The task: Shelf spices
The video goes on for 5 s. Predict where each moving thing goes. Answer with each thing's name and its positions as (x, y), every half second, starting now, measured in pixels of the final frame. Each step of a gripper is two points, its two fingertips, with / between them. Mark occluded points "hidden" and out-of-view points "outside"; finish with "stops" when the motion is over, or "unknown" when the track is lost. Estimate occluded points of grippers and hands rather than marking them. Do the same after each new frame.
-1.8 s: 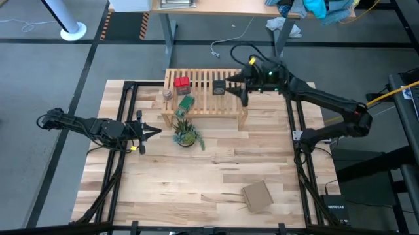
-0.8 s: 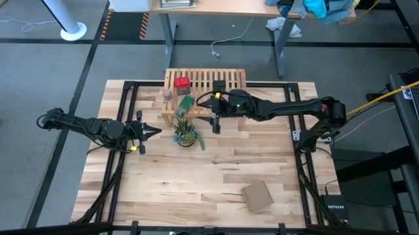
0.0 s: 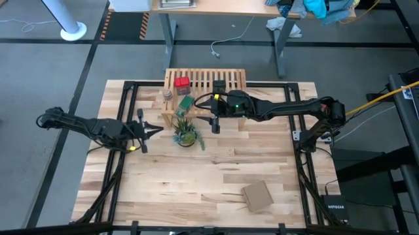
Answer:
robot's left gripper: (164, 128)/(164, 129) (174, 122)/(174, 122) (175, 120)/(175, 120) (176, 121)/(176, 121) (177, 122)/(177, 122) (178, 121)/(178, 121) stops
robot's right gripper: (197, 117)/(197, 105) (192, 112)/(193, 106) (191, 103)/(191, 102) (191, 102)/(191, 101) (190, 99)/(190, 99) (191, 95)/(191, 95) stops

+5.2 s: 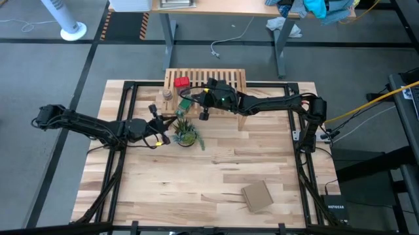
robot's left gripper: (177, 117)/(177, 117) (177, 113)/(177, 113) (177, 111)/(177, 111) (177, 106)/(177, 106) (178, 104)/(178, 104) (179, 100)/(179, 100) (183, 97)/(183, 97) (187, 96)/(187, 96) (187, 96)/(187, 96) (184, 94)/(184, 94) (180, 92)/(180, 92)
robot's right gripper: (192, 95)/(192, 95) (193, 97)/(193, 97) (193, 98)/(193, 98) (192, 102)/(192, 102) (193, 103)/(193, 103) (193, 104)/(193, 104) (194, 105)/(194, 105) (194, 105)/(194, 105) (195, 104)/(195, 102) stops

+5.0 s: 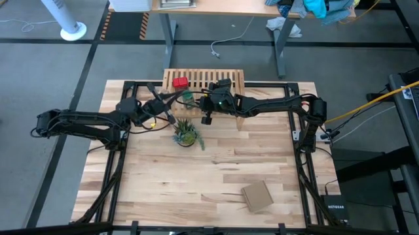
robot's left gripper: (180, 92)/(180, 92) (180, 92)/(180, 92) (172, 87)/(172, 87) (153, 97)/(153, 97) (153, 114)/(153, 114) (161, 131)/(161, 131) (162, 138)/(162, 138) (162, 142)/(162, 142) stops
robot's right gripper: (196, 102)/(196, 100) (196, 101)/(196, 101) (197, 94)/(198, 94) (215, 95)/(215, 95) (230, 109)/(230, 108) (246, 115)/(246, 114) (255, 127)/(255, 127) (251, 134)/(251, 133) (248, 140)/(248, 140) (253, 142)/(253, 141) (263, 145)/(263, 144)

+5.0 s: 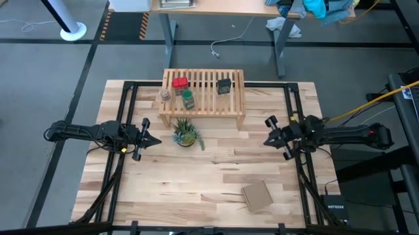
robot's right gripper: (263, 145)/(263, 144) (276, 144)/(276, 143) (271, 143)/(270, 142) (265, 144)/(265, 143) (262, 142)/(261, 142) stops

